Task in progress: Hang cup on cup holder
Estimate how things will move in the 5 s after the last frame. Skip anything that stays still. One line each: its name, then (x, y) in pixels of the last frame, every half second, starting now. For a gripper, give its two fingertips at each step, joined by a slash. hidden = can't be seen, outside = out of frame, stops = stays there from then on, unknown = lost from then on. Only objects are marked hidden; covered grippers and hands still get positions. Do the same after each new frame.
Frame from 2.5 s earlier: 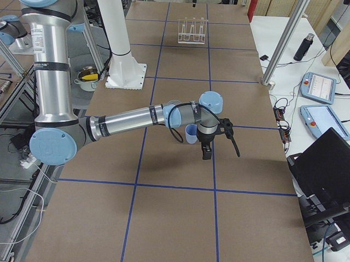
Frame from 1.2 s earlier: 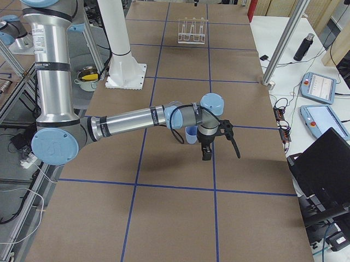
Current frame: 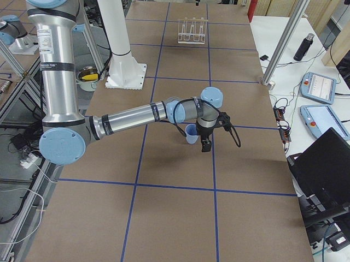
light blue cup: (191, 134) (191, 134) (191, 134) (191, 134) (192, 134) (193, 132) (194, 130) hidden hidden hidden (195, 65)
robot's left gripper: (198, 4)/(196, 8) (198, 4)/(196, 8) (198, 4)/(196, 8) (198, 4)/(196, 8) (198, 4)/(197, 8) (198, 3)/(197, 7) (198, 3)/(197, 6) (198, 3)/(197, 6) (201, 3)/(201, 6) (204, 11)/(205, 12) (204, 23)/(207, 24)
robot's right gripper: (198, 134)/(203, 149) (198, 126)/(202, 140) (193, 125)/(198, 138) (191, 127)/(196, 140) (190, 131)/(195, 144) (190, 135)/(194, 146) (195, 133)/(196, 134) (199, 126)/(199, 127) (199, 107)/(199, 107) (200, 90)/(200, 91) (196, 74)/(196, 75)

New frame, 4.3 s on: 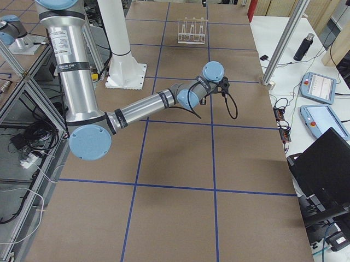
light blue cup: hidden (195, 67) (193, 60) (189, 49) (185, 38) (188, 33) (192, 29) (191, 26) (189, 22) (186, 20) (182, 20)
robot's left gripper: (203, 6)/(203, 8) (204, 17)/(207, 18) (203, 29)/(206, 28) (203, 30)/(206, 29) (204, 31)/(206, 29) (202, 34)/(205, 30) (198, 33)/(204, 23) (195, 29)/(201, 17) (186, 29)/(193, 16) (184, 27)/(191, 13) (183, 26)/(190, 11)
robot's right gripper: (200, 97)/(200, 98) (198, 80)/(198, 81) (194, 71)/(194, 72) (197, 65)/(197, 66) (198, 49)/(198, 50) (193, 42)/(193, 42) (191, 36)/(190, 37) (188, 31)/(187, 32) (186, 27)/(186, 28) (181, 27)/(181, 27) (179, 26)/(178, 27)

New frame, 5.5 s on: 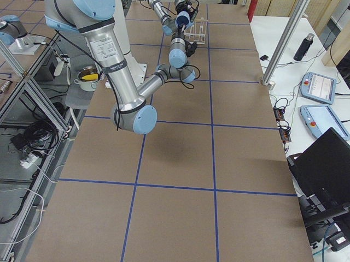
light blue cup: (183, 20) (183, 20) (183, 21) (186, 21) (197, 23) (214, 22) (225, 15) (219, 13) (210, 15) (205, 17) (204, 19)
robot's left gripper: (180, 26)/(187, 12) (180, 26)/(187, 12) (181, 26)/(186, 15) (182, 26)/(187, 15) (196, 28)/(199, 18) (214, 25)/(217, 18) (222, 14)/(224, 11) (215, 7)/(216, 8) (206, 9)/(208, 13) (205, 13)/(206, 17) (204, 17)/(205, 21)
robot's right gripper: (179, 26)/(179, 27) (179, 27)/(179, 28) (180, 26)/(179, 29) (186, 21)/(179, 35) (191, 42)/(187, 57) (208, 73)/(208, 89) (216, 107)/(219, 123) (222, 130)/(228, 146) (220, 141)/(227, 157) (217, 126)/(223, 142) (216, 121)/(221, 138)

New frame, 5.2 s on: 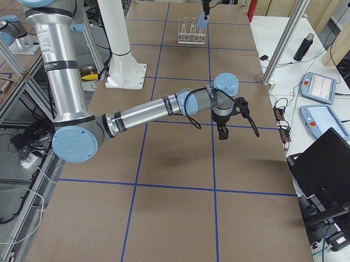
light blue cup: (203, 21) (203, 23) (203, 25) (202, 27) (202, 30) (201, 32) stops
robot's left gripper: (203, 18)/(204, 22) (205, 21)/(206, 25) (204, 22)/(205, 27) (203, 24)/(204, 28) (202, 21)/(203, 26) (203, 14)/(203, 18) (203, 2)/(200, 7) outside/(198, 1) outside/(198, 1) outside outside
robot's right gripper: (215, 122)/(221, 138) (215, 121)/(220, 138) (215, 120)/(221, 137) (216, 118)/(222, 135) (216, 118)/(222, 134) (218, 117)/(224, 133) (219, 119)/(225, 135) (216, 124)/(221, 140) (213, 125)/(218, 141) (208, 130)/(212, 147) (202, 137)/(205, 154)

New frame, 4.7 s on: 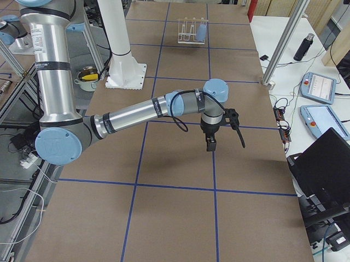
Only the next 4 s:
robot's right gripper: (206, 133)/(210, 149) (200, 138)/(203, 156) (198, 143)/(200, 161) (199, 144)/(202, 162) (203, 149)/(207, 166) (205, 145)/(209, 163) (205, 140)/(208, 158) stops

